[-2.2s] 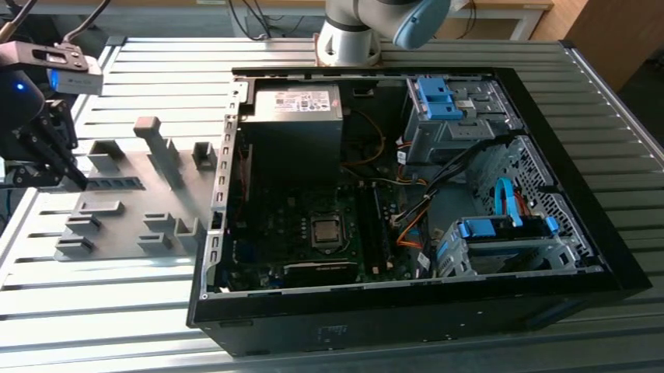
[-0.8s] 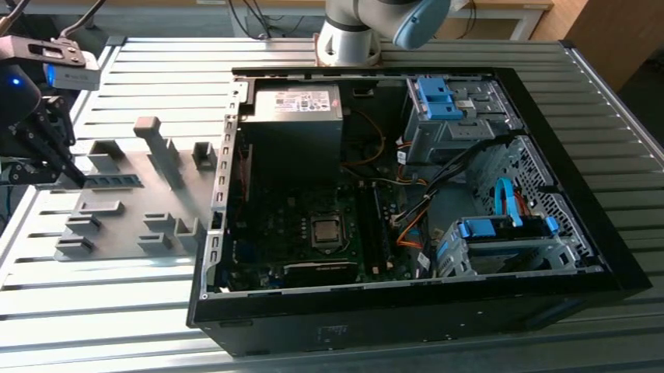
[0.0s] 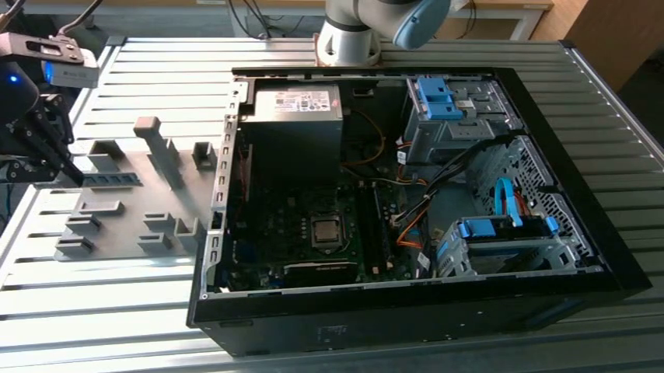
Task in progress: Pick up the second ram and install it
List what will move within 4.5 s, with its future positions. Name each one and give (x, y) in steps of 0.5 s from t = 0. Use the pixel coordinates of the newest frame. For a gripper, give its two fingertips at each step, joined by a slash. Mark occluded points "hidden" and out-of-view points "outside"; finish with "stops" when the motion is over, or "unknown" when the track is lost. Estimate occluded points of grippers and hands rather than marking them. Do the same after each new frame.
RAM stick: (85, 181) (83, 180) (82, 177) (80, 176) (79, 174) (77, 173) (75, 170) (74, 168) (72, 166) (70, 164)
gripper: (78, 181)/(76, 184) (76, 180)/(75, 182) (75, 178)/(74, 181) (74, 177)/(73, 179) (73, 176)/(72, 179) (71, 174)/(70, 176) (69, 172)/(68, 174) (67, 169)/(66, 172) (65, 168)/(64, 170) (63, 165)/(62, 168)

